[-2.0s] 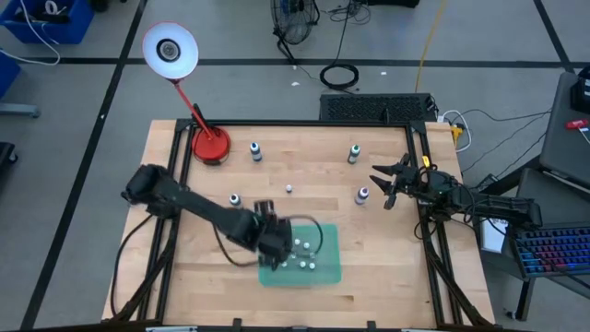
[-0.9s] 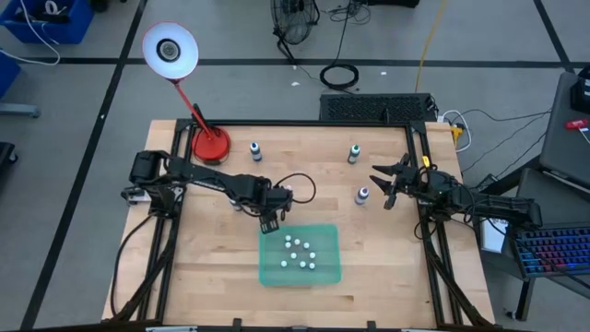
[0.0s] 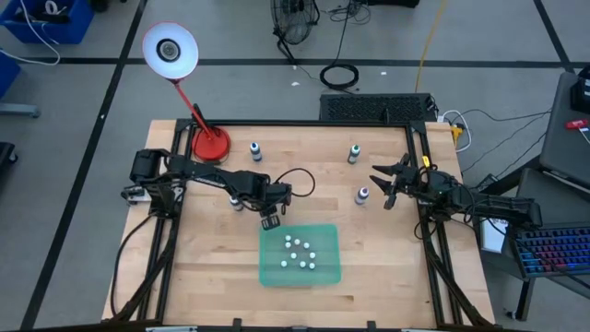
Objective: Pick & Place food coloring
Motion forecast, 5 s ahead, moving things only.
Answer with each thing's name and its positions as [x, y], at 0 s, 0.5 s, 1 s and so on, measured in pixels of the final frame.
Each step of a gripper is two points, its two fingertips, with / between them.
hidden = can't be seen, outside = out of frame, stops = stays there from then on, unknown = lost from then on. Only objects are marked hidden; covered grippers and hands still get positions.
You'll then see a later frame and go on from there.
robot's left gripper: [271, 204]/[272, 208] [271, 202]/[271, 205] [279, 217]/[279, 220] [276, 242]/[276, 246] [271, 240]/[272, 243] [272, 238]/[273, 246] [284, 233]/[284, 241] [282, 175]/[287, 186] [286, 175]/[291, 188] [285, 179]/[290, 191] [286, 181]/[289, 191]

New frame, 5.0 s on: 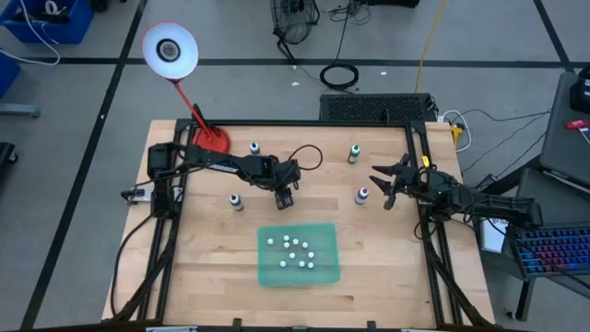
robot's left gripper: [286, 181]/[289, 191] [288, 184]/[289, 187] [288, 185]/[289, 189] [287, 181]/[289, 186] [285, 177]/[289, 188] [283, 170]/[286, 181] [288, 173]/[291, 183] [287, 173]/[290, 184] [287, 175]/[288, 179] [291, 188]/[292, 191] [283, 240]/[283, 244]

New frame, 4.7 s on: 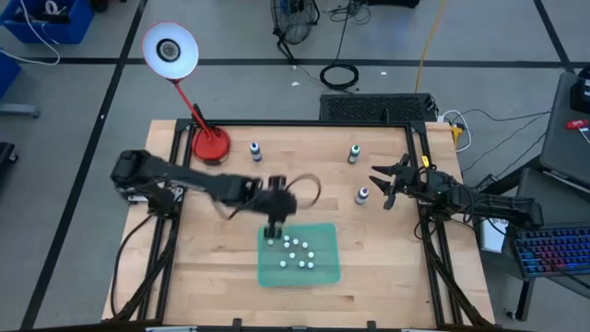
robot's left gripper: [293, 208]/[292, 212] [282, 249]/[282, 254] [283, 252]/[282, 256] [287, 252]/[286, 264] [269, 228]/[271, 241] [231, 198]/[239, 207] [234, 188]/[241, 197] [229, 196]/[238, 206] [233, 196]/[240, 204] [248, 207]/[251, 214] [265, 245]/[267, 254]

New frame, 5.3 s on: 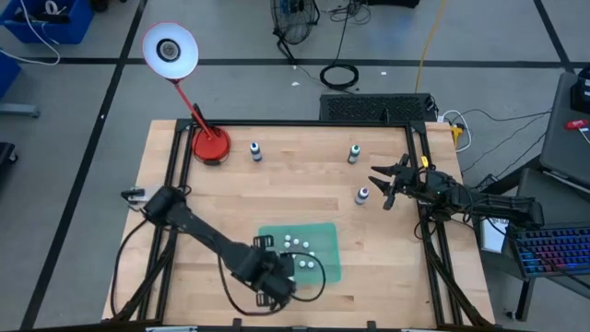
robot's left gripper: [271, 263]/[272, 273] [270, 261]/[271, 271] [273, 269]/[274, 279] [275, 270]/[275, 280] [274, 267]/[276, 285] [279, 261]/[281, 288] [279, 222]/[284, 248] [259, 150]/[274, 171] [244, 139]/[263, 149] [247, 143]/[265, 153] [249, 144]/[266, 155]

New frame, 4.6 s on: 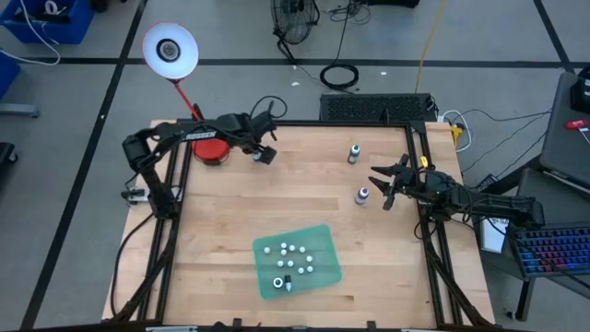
blue-capped food coloring bottle: [255, 152] [255, 152] [255, 152] hidden hidden hidden hidden [265, 258] stops
robot's left gripper: [248, 145]/[266, 155] [250, 145]/[265, 154] [253, 148]/[260, 152] [253, 173]/[258, 181] [261, 239]/[264, 249] [265, 253]/[268, 263] [267, 251]/[270, 263] [265, 245]/[270, 268] [243, 199]/[238, 228] [211, 157]/[211, 186] [219, 162]/[219, 190]

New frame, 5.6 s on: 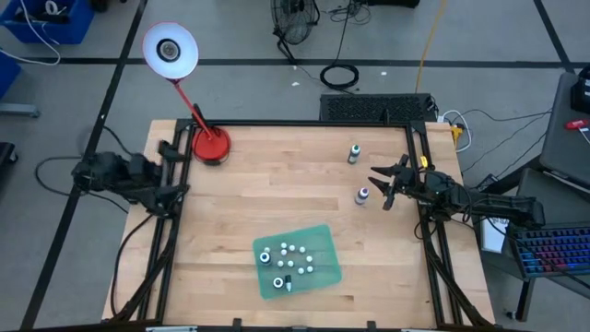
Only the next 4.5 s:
robot's left gripper: [194, 156]/[191, 183] [210, 171]/[206, 196] [226, 185]/[221, 209] [230, 187]/[225, 210] stops
robot's right gripper: [368, 177]/[371, 169] [368, 177]/[372, 169] [368, 177]/[372, 169] [368, 177]/[372, 169] [368, 177]/[372, 169] [369, 176]/[371, 170] [374, 155]/[381, 149] [358, 141]/[370, 132] [348, 152]/[359, 143] [346, 155]/[356, 146]

